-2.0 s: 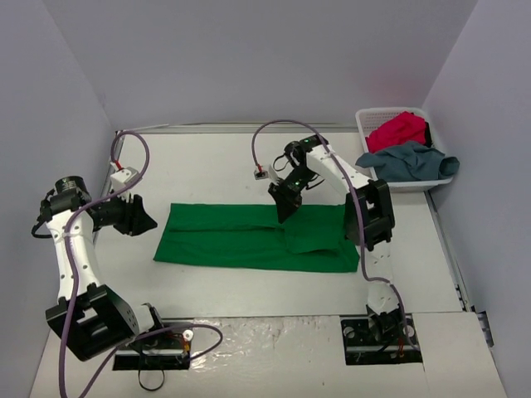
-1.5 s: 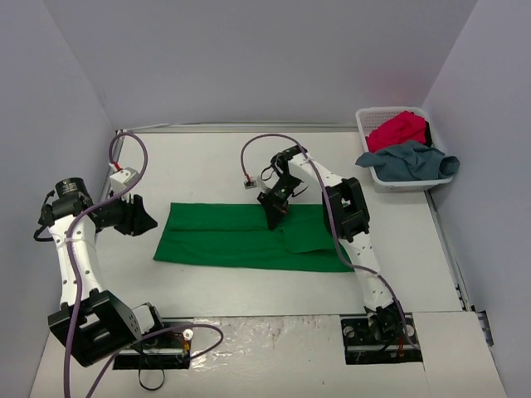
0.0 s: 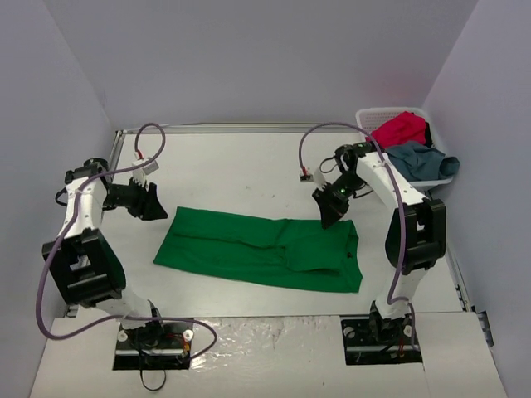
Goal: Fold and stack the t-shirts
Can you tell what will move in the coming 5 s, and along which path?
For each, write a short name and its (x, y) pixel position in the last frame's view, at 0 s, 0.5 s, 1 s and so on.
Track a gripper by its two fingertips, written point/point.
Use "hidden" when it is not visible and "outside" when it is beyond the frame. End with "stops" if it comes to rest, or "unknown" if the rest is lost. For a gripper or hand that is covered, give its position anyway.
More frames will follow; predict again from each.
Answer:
robot's left gripper: (161, 211)/(167, 215) (172, 208)/(173, 211) (177, 215)/(178, 218) (179, 225)/(181, 226) (179, 231)/(180, 232) (173, 229)/(174, 231) (176, 222)/(177, 226) (187, 216)/(188, 221) (187, 224)/(187, 229) (190, 230)/(190, 233) (189, 232)/(189, 234)
robot's right gripper: (323, 228)/(323, 227) (348, 229)/(349, 228) stops

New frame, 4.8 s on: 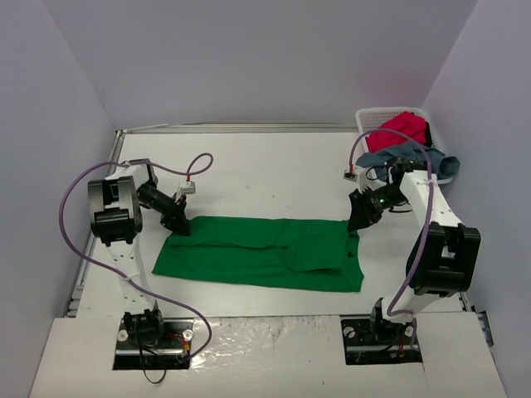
robot's left gripper: (189, 232)/(189, 235) (188, 233)/(188, 236) (187, 227)/(187, 232) (188, 230)/(188, 234) (189, 234)/(188, 238) (189, 238)/(188, 241) (188, 245)/(187, 248) (187, 246)/(187, 249) (187, 230)/(187, 231) (174, 214)/(174, 215) (153, 206)/(157, 208)
robot's right gripper: (348, 229)/(349, 228) (348, 229)/(350, 228) (348, 229)/(350, 227) (348, 229)/(350, 227) (348, 229)/(350, 227) (348, 229)/(350, 227) (348, 230)/(350, 228) (348, 230)/(350, 228) (336, 237)/(337, 236) (336, 251)/(337, 250) (335, 240)/(337, 239)

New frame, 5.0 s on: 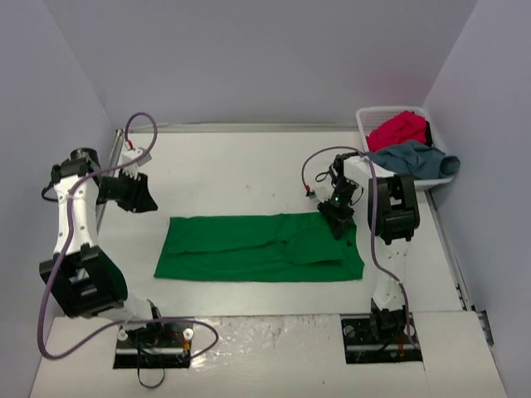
green t-shirt: (261, 248) (242, 230) (234, 228) (232, 228) (232, 228) (232, 229) (232, 229) (236, 219) (241, 211) stops
robot's left gripper: (153, 206)/(157, 208) (122, 204)/(130, 206) (113, 201)/(125, 203) (115, 199)/(128, 201) (121, 212)/(135, 213) (125, 215)/(138, 216) (126, 214)/(140, 216) (122, 215)/(136, 217) (117, 217)/(132, 218) (119, 215)/(137, 217) (124, 215)/(143, 218)
robot's right gripper: (335, 240)/(336, 239) (300, 188)/(301, 187) (271, 160)/(272, 158) (282, 142)/(283, 140) (291, 173)/(292, 172) (296, 189)/(297, 188) (298, 191)/(299, 190) (281, 160)/(282, 159) (266, 148)/(267, 147) (266, 131)/(270, 125) (269, 186)/(272, 180)

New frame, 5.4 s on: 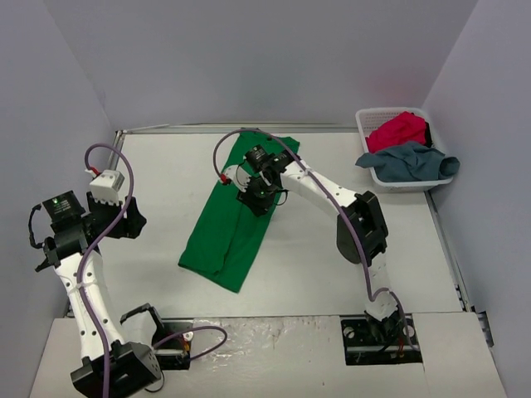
robot's right gripper: (256, 216)/(258, 209) (253, 226)/(255, 220) (251, 223)/(253, 216) (254, 221)/(254, 219) (254, 221)/(254, 219) (254, 220)/(256, 215) (253, 218)/(255, 212) (252, 218)/(254, 213) (253, 216)/(253, 214) (254, 217)/(255, 215) (253, 215)/(255, 209)

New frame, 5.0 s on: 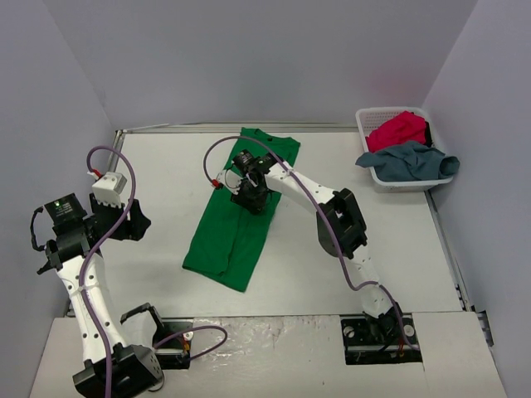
green t-shirt: (242, 211) (242, 211) (243, 209) (244, 208) (245, 207) (256, 193) (264, 185) stops
robot's left gripper: (127, 217)/(149, 221) (127, 217)/(149, 221) (127, 217)/(149, 221) (127, 217)/(149, 221) (127, 217)/(149, 221) (128, 218)/(149, 221) (132, 221)/(152, 224) (143, 203)/(169, 217) (198, 216)/(211, 239) (220, 223)/(229, 247) (240, 228)/(246, 251)
robot's right gripper: (253, 215)/(255, 209) (258, 213)/(258, 211) (279, 195)/(280, 194) (277, 197)/(278, 196) (281, 187)/(281, 186) (284, 168)/(285, 167) (288, 155)/(289, 154) (298, 144)/(300, 142) (316, 210)/(321, 202) (337, 224)/(343, 218) (336, 226)/(342, 221)

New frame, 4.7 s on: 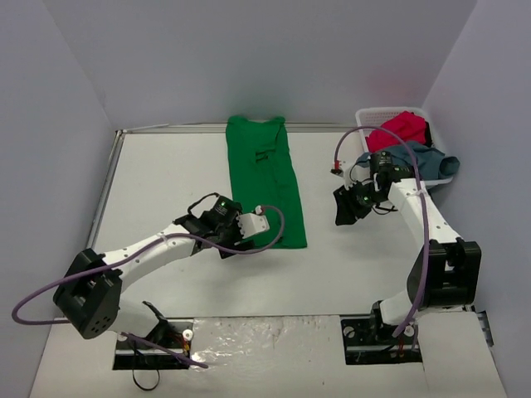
robot's left gripper: (227, 223)/(235, 246) (242, 230)/(249, 252) (242, 236)/(247, 255) (243, 232)/(249, 249) (244, 242)/(245, 247) (245, 250)/(245, 252) (240, 245)/(241, 246) (238, 245)/(239, 246) stops
robot's right gripper: (337, 223)/(343, 217) (336, 226)/(342, 221) (336, 226)/(342, 221) (336, 226)/(342, 221) (336, 226)/(342, 221) (325, 224)/(332, 214) (320, 238)/(324, 226) (303, 249)/(303, 236) (298, 254)/(297, 244) (295, 260)/(294, 250) (292, 261)/(291, 252)

